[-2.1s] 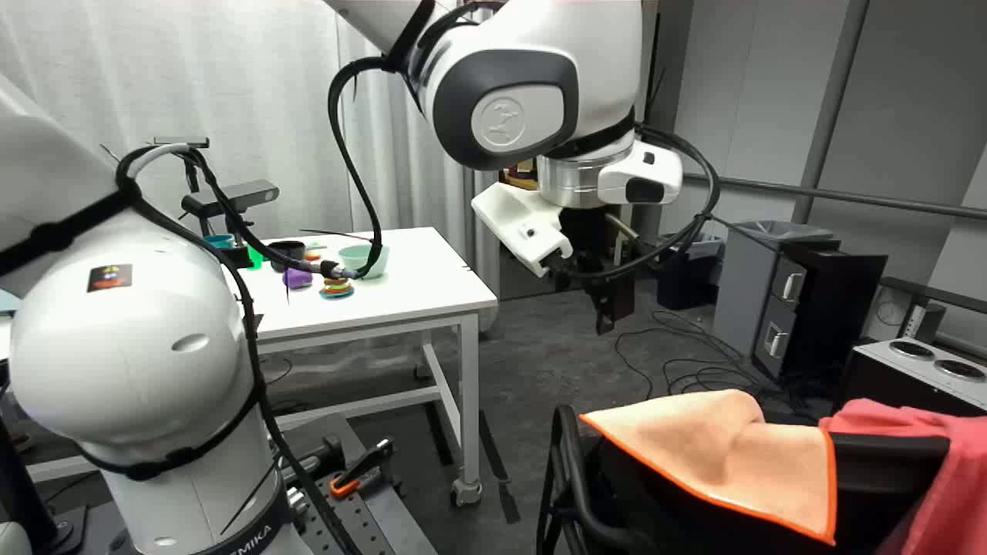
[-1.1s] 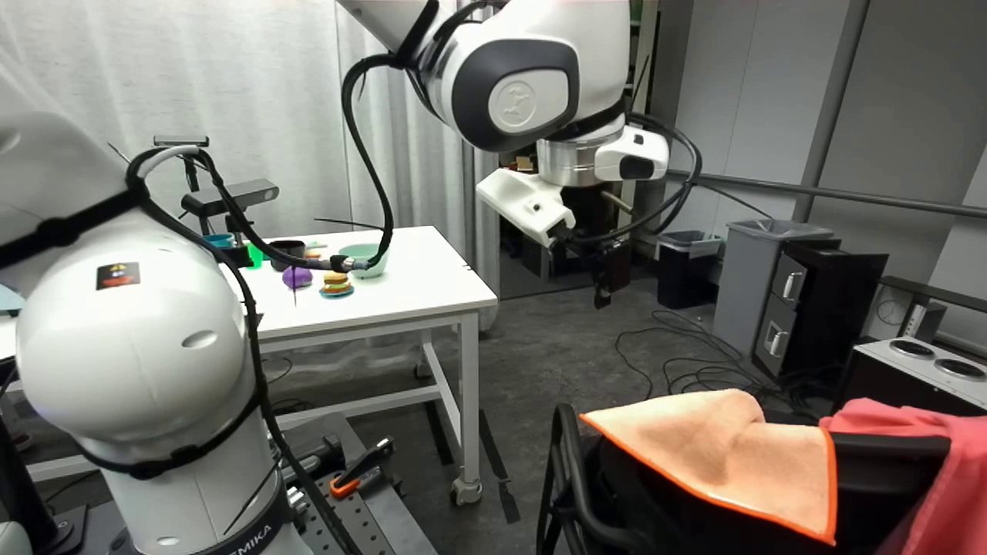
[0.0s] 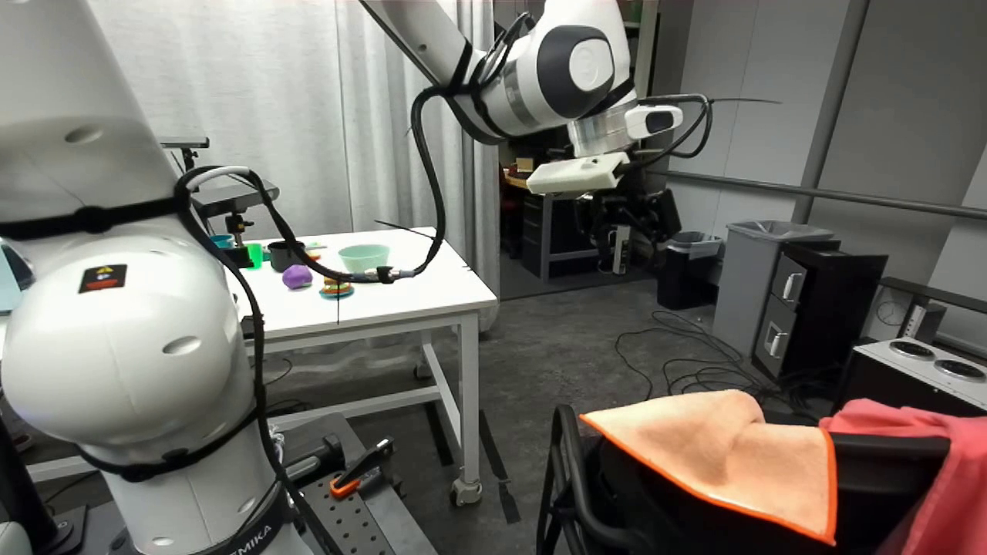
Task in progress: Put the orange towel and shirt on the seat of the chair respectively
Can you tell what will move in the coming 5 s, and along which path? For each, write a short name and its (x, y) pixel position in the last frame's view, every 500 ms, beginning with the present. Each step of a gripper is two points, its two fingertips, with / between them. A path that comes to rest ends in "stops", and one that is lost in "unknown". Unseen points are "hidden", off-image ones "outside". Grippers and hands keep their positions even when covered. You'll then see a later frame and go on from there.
orange towel: (729, 453) (729, 453) (729, 453) (729, 454) (729, 454) (730, 453) (726, 427) (696, 354) (670, 316) (694, 345) hidden
gripper: (659, 263)/(609, 258) (742, 280)/(675, 282) (776, 326)/(702, 325) (775, 383)/(703, 370) (745, 421)/(684, 401) (713, 425)/(693, 414) (707, 390)/(705, 389) (668, 297)/(667, 296) (655, 280)/(654, 279) (680, 312)/(677, 310) (709, 335)/(682, 318)

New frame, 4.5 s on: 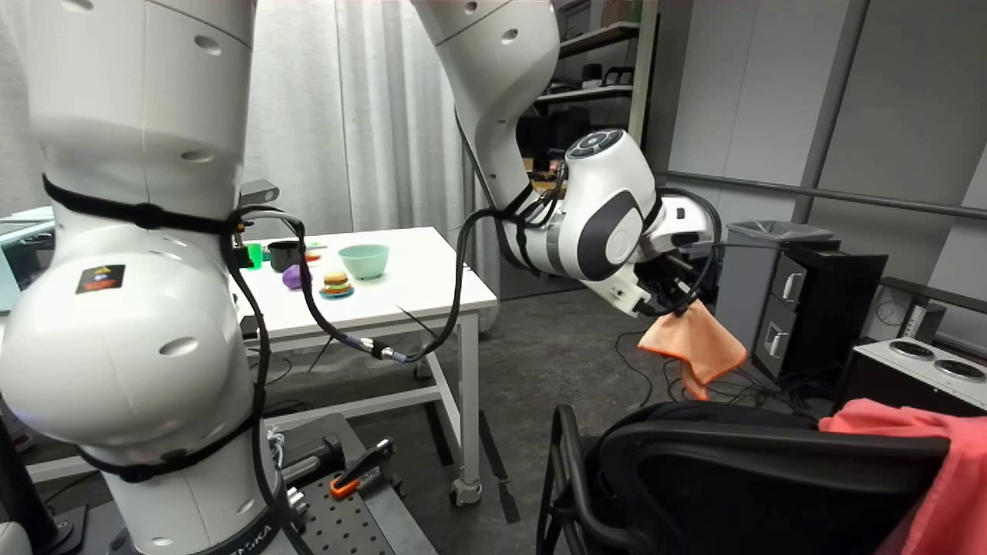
red shirt: (930, 469) (930, 469) (930, 469) (930, 469) (930, 469) (930, 469) (930, 469) (930, 469) (930, 472) (909, 439) (887, 407)
gripper: (678, 310)/(676, 309) (708, 334)/(682, 318) (731, 346)/(689, 321) (762, 336)/(711, 318) (810, 330)/(745, 324) (886, 347)/(804, 349) (958, 383)/(857, 386) (975, 416)/(868, 418) (949, 424)/(898, 425) (921, 417)/(918, 417) (860, 328)/(858, 328)

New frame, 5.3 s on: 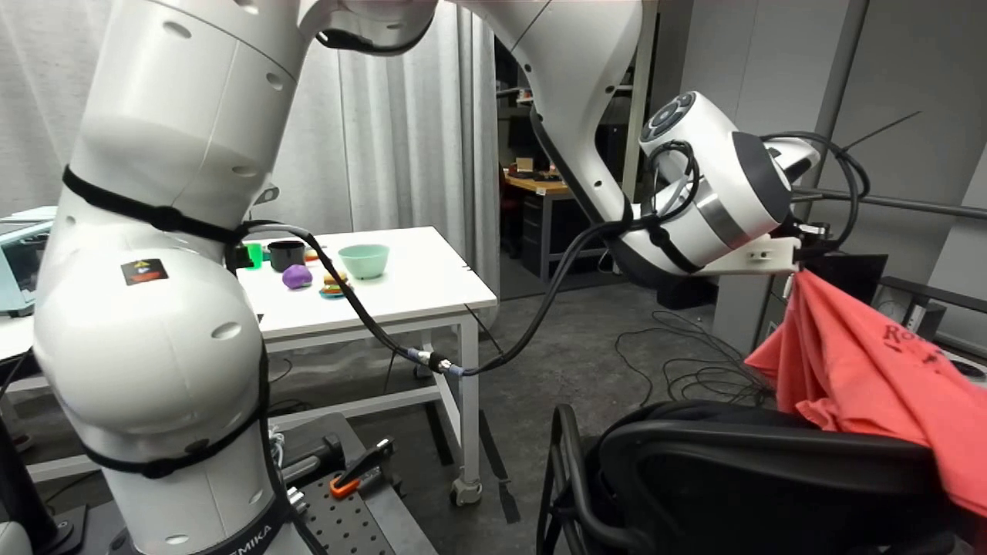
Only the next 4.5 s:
red shirt: (873, 385) (773, 357) (672, 329) (646, 362) (668, 437) hidden hidden hidden hidden hidden
gripper: (794, 265)/(793, 266) (711, 198)/(710, 198) (660, 186)/(659, 185) (694, 232)/(693, 232) (735, 283)/(731, 282) (751, 319)/(718, 308) (750, 315)/(701, 297) (739, 282)/(689, 268) (738, 253)/(687, 240) (743, 236)/(691, 222)

